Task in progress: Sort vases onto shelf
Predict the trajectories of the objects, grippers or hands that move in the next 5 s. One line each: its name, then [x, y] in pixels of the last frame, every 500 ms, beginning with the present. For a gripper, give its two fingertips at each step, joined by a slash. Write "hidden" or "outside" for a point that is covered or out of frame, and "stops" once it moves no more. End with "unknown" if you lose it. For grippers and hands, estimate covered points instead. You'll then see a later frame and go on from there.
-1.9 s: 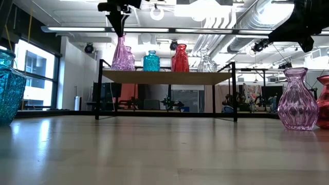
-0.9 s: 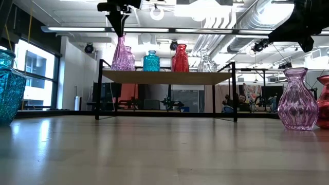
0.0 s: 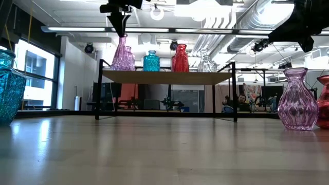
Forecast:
large teal glass vase: [5, 87] [5, 87] [5, 87] [5, 87] [5, 87] [5, 87] [5, 87] [5, 87] [3, 87] [1, 87] [12, 69]
robot's left gripper: [123, 36]/[122, 37] [123, 36]/[123, 36] [122, 31]/[122, 31] [118, 21]/[118, 22] [108, 3]/[107, 2] [60, 17]/[58, 14] [16, 30]/[14, 28] [2, 43]/outside [2, 63]/outside outside outside

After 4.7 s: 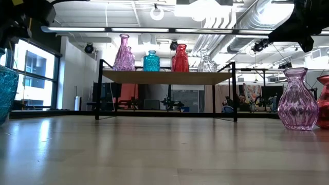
large teal glass vase: [0, 86] [20, 57] [51, 36] [99, 28] [129, 32] [144, 40] [149, 46] [149, 49] [148, 52] stops
robot's left gripper: outside [10, 40]/[9, 39] [60, 12]/[59, 10] [103, 10]/[103, 9] [129, 19]/[128, 18] [142, 29]/[142, 28] [146, 33]/[146, 32] [147, 38]/[147, 37] [145, 39]/[145, 39] stops

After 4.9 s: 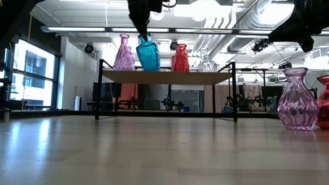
robot's left gripper: [146, 41]/[146, 40] [147, 40]/[147, 40] [147, 41]/[147, 41] [147, 42]/[147, 41] [151, 41]/[151, 41] [152, 41]/[151, 41] [151, 42]/[151, 42] [153, 41]/[153, 41] [154, 41]/[153, 41] [152, 26]/[152, 26] [138, 20]/[138, 19]

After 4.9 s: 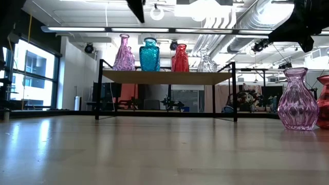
robot's left gripper: [142, 22]/[142, 21] [105, 19]/[104, 17] [41, 4]/outside outside outside outside outside outside outside outside outside

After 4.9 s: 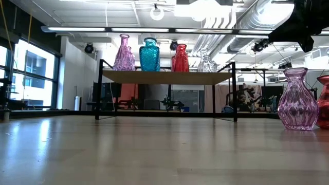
clear ribbed glass vase: hidden hidden hidden hidden [11, 52] [57, 45] [103, 37] [127, 23] [144, 7] [152, 0] [152, 3]
robot's left gripper: outside outside outside outside [17, 32]/[16, 31] [71, 29]/[70, 28] [102, 26]/[102, 25] [116, 19]/[116, 18] outside outside outside
robot's right gripper: [268, 38]/[268, 40] [268, 38]/[268, 40] [268, 38]/[268, 40] [268, 38]/[268, 40] [268, 38]/[268, 40] [268, 38]/[268, 40] [268, 38]/[268, 40] [268, 36]/[270, 46] [270, 28]/[273, 53] [270, 36]/[273, 55] [254, 2]/[257, 28]

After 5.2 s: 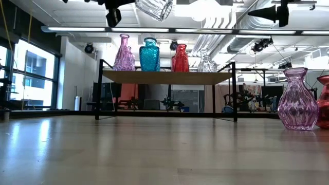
clear ribbed glass vase: [152, 5] [152, 5] [146, 5] [140, 5] [134, 5] [129, 5] [130, 4] [129, 3] [129, 3] [129, 3] hidden
robot's right gripper: outside/[247, 13] outside/[245, 16] outside/[211, 12] outside/[180, 6] outside/[144, 1] outside/[133, 13] outside/[126, 15] outside/[124, 14] outside/[124, 14] outside/[125, 14] outside

